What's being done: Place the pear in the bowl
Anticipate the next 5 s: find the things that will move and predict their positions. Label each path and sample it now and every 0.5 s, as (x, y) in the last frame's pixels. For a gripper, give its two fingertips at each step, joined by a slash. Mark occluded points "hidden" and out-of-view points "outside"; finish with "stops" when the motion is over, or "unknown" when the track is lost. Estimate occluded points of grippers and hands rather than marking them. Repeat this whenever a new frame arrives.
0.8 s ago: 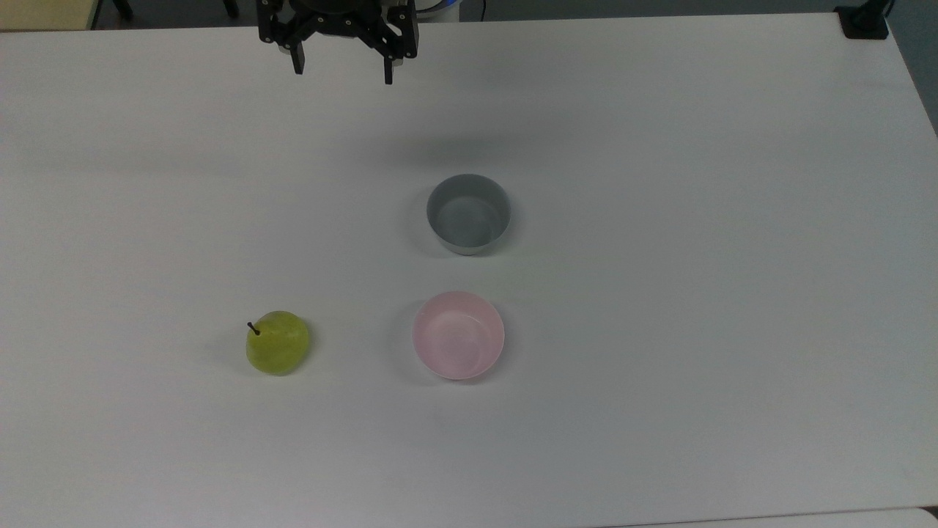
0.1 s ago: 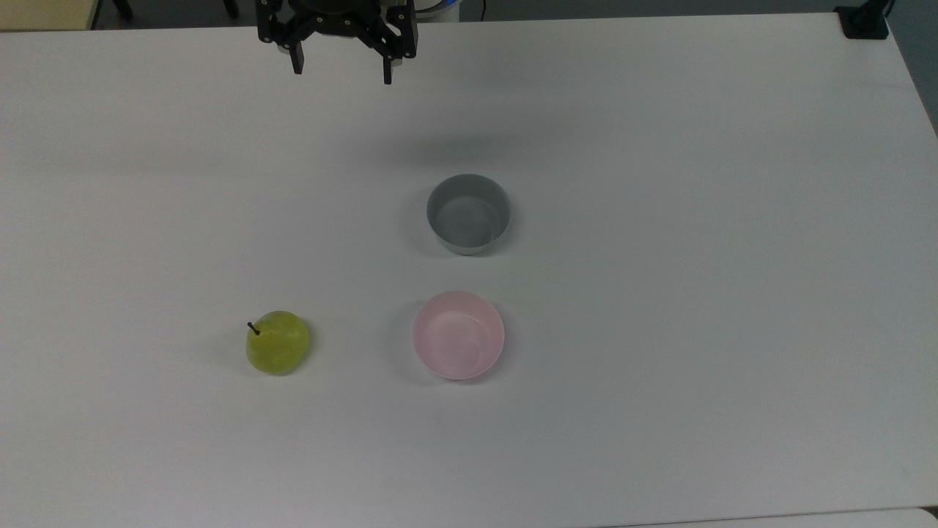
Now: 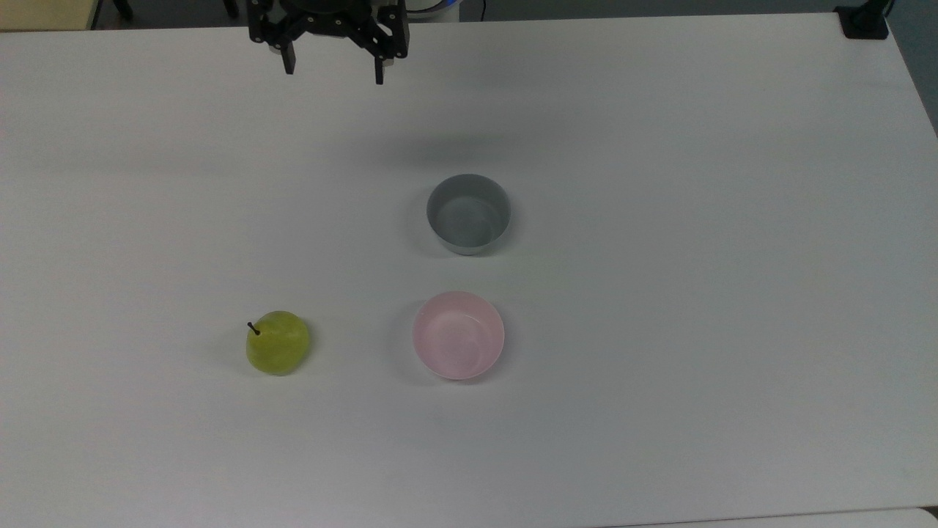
green pear: (278, 343) (278, 343) (278, 343) (278, 343) (278, 343) (278, 343) (278, 344) (275, 345) (265, 336) (274, 317) (381, 305)
gripper: (293, 68)/(374, 77) (250, 100)/(331, 109) (229, 185)/(305, 193) (228, 250)/(301, 258) (224, 299)/(295, 307) (223, 331)/(293, 339) (237, 341)/(303, 347) (248, 347)/(300, 351) (230, 343)/(285, 349) (234, 314)/(291, 321) (344, 308)/(401, 312)

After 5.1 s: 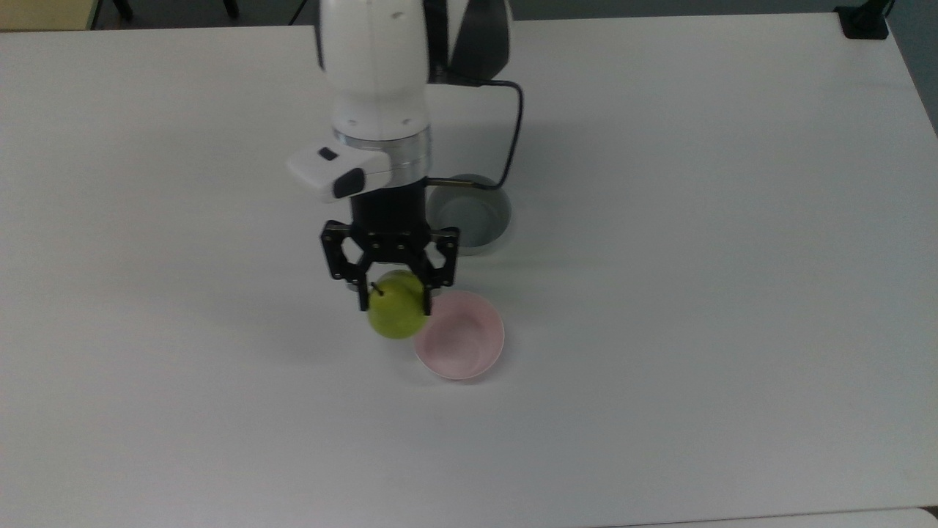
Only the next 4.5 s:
green pear: (399, 304) (444, 301) (448, 309) (452, 320) (456, 330) stops
gripper: (361, 307)/(419, 311) (416, 303)/(472, 307) (416, 310)/(469, 313) (423, 322)/(476, 324) (428, 334)/(480, 335) (430, 331)/(493, 332) (427, 328)/(498, 331) (413, 295)/(487, 301) (383, 205)/(461, 216) (337, 109)/(417, 110)

